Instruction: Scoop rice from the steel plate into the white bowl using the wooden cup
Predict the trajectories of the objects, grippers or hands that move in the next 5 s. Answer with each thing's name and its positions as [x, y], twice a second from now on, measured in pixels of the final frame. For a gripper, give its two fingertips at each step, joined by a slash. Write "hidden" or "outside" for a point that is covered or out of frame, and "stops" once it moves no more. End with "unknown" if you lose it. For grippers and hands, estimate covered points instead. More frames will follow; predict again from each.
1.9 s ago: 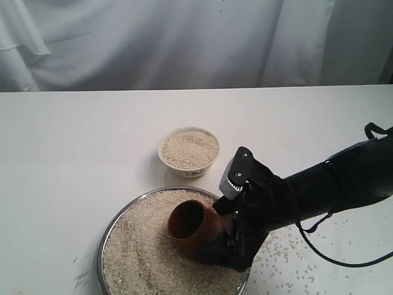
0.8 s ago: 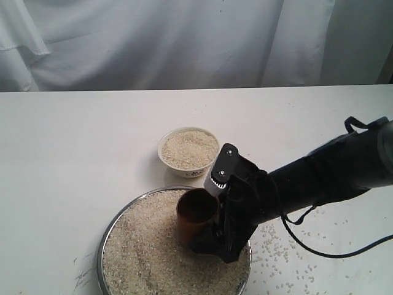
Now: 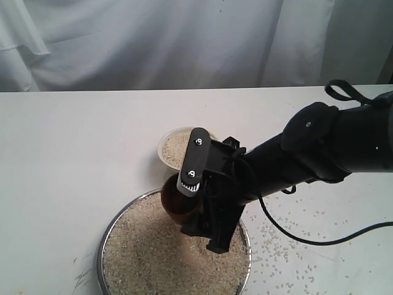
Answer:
wooden cup: [183, 202] [179, 170] [181, 187] hidden hidden hidden hidden hidden hidden [176, 199] [172, 207]
steel plate of rice: [174, 253] [174, 253] [174, 253] [174, 254] [174, 255] [173, 260] [175, 264] stops
robot's right gripper: [188, 230]/[197, 183] [187, 197]/[197, 152] [194, 195]/[174, 155] [171, 190]/[141, 158] [187, 227]/[154, 199] [192, 242]/[159, 212] [197, 254]/[165, 221] [201, 253]/[170, 220] [184, 223]/[157, 186] [184, 233]/[166, 189] [177, 239]/[169, 195]

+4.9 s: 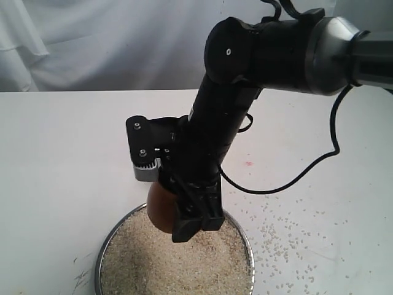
wooden cup: [173, 205] [172, 215] [180, 222] [184, 223] [185, 225] [185, 226] [185, 225] [184, 223] stops
robot's right gripper: [178, 237]/[167, 193] [168, 245]/[172, 205] [170, 252]/[181, 213] [176, 254]/[189, 216] [169, 257]/[191, 209] [149, 199]/[179, 151] [166, 186]/[203, 142] [184, 234]/[214, 186] [185, 259]/[211, 213] [175, 246]/[200, 205] [178, 239]/[198, 207]

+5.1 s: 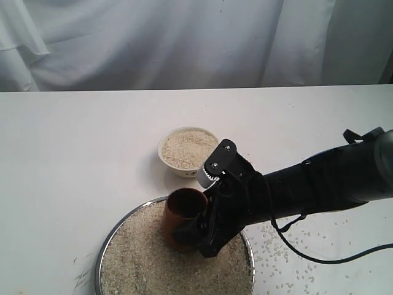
wooden cup: [184, 219] [188, 224] [192, 228] [193, 230] [190, 230] [190, 230] [190, 230] [187, 228] stops
robot's right gripper: [178, 237]/[199, 205] [189, 220]/[210, 181] [211, 244]/[214, 198] [185, 250]/[190, 207] [178, 254]/[186, 201] [159, 242]/[169, 187] [154, 200]/[184, 150] [183, 233]/[211, 194] [181, 250]/[214, 203] [179, 251]/[211, 205] [181, 251]/[209, 215]

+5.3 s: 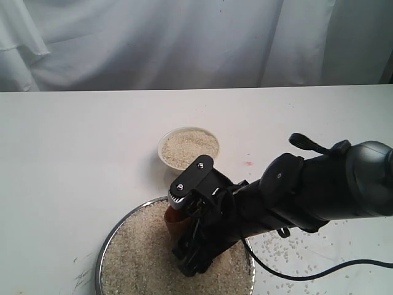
wooden cup: [189, 227] [187, 215] [206, 207] [217, 207] [212, 206] hidden hidden [206, 253] [196, 247] [185, 249] [179, 258]
robot's right gripper: [181, 251]/[208, 215] [180, 234]/[202, 191] [224, 216]/[220, 167] [237, 242]/[212, 199] [241, 207]/[207, 174] [235, 236]/[199, 209] [233, 252]/[196, 227] [228, 269]/[191, 242] [210, 283]/[176, 252] [190, 294]/[162, 259] outside/[155, 259]

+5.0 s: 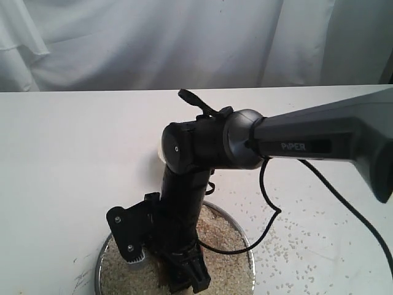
wooden cup: [179, 258] [175, 252] [168, 240] [166, 195] [189, 137] [207, 100] [216, 100] [216, 107] [212, 110] stops
robot's right gripper: outside/[155, 259] [176, 287]/[158, 247] [163, 279]/[146, 238] [154, 244]/[139, 202] [185, 166]/[177, 128] [205, 124]/[199, 87] [212, 123]/[206, 90] [217, 131]/[205, 99] [217, 133]/[200, 103] [213, 130]/[193, 101] [213, 138]/[191, 112]

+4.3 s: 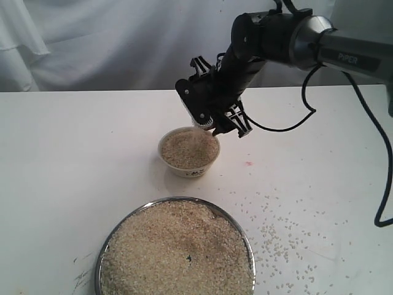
wooden cup: [213, 111] [212, 112] [211, 113] [211, 114] [205, 115] [204, 115] [202, 115] [199, 114] [197, 113] [210, 78] [229, 51]
robot's right gripper: [216, 131]/[197, 102] [213, 135]/[192, 108] [218, 134]/[195, 109] [216, 130]/[189, 108] [212, 130]/[182, 110] [212, 128]/[182, 110] [213, 123]/[183, 105] [209, 117]/[176, 102] [202, 125]/[176, 97] [195, 114]/[187, 79] [209, 62]/[212, 29]

